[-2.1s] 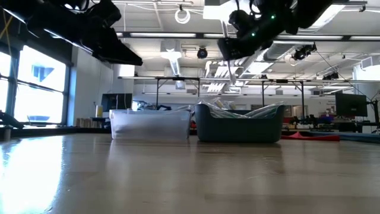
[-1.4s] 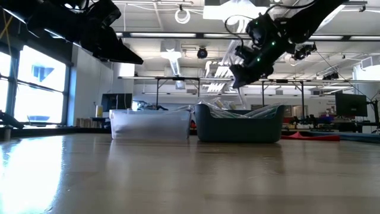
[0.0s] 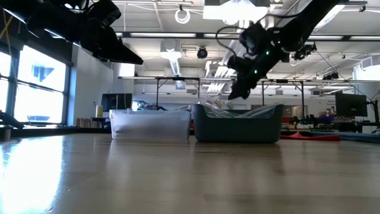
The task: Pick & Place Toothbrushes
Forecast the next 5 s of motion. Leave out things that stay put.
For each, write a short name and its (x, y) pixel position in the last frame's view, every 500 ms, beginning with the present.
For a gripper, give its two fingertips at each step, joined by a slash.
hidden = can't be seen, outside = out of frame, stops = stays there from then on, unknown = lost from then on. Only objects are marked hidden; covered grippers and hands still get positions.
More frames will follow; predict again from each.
robot's left gripper: (144, 61)/(142, 60) (144, 61)/(142, 60) (144, 61)/(142, 59) (144, 61)/(142, 59) (144, 61)/(142, 59) (146, 56)/(145, 50) (145, 55)/(145, 54) (146, 52)/(146, 52) (134, 28)/(134, 28) (110, 27)/(110, 27) (92, 34)/(92, 34)
robot's right gripper: (230, 101)/(232, 98) (227, 59)/(228, 60) (222, 43)/(222, 43) (218, 22)/(218, 22) (217, 21)/(217, 22) (217, 21)/(217, 22) (217, 21)/(217, 22) (218, 22)/(218, 23) (218, 23)/(218, 23) (221, 18)/(221, 18) (228, 13)/(228, 13)

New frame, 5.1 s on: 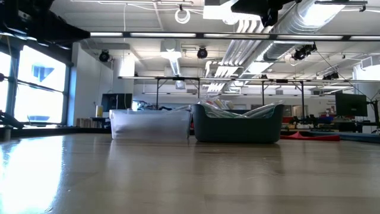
robot's left gripper: (90, 36)/(90, 36) (92, 48)/(92, 48) (93, 55)/(93, 55) stops
robot's right gripper: (230, 10)/(230, 10) (233, 11)/(233, 11) (235, 9)/(235, 9) (252, 11)/(252, 11) (273, 12)/(273, 12) (287, 13)/(287, 14) (297, 17)/(296, 18) (301, 25)/(301, 25) (297, 43)/(297, 43) (302, 50)/(302, 51) (303, 51)/(302, 51)

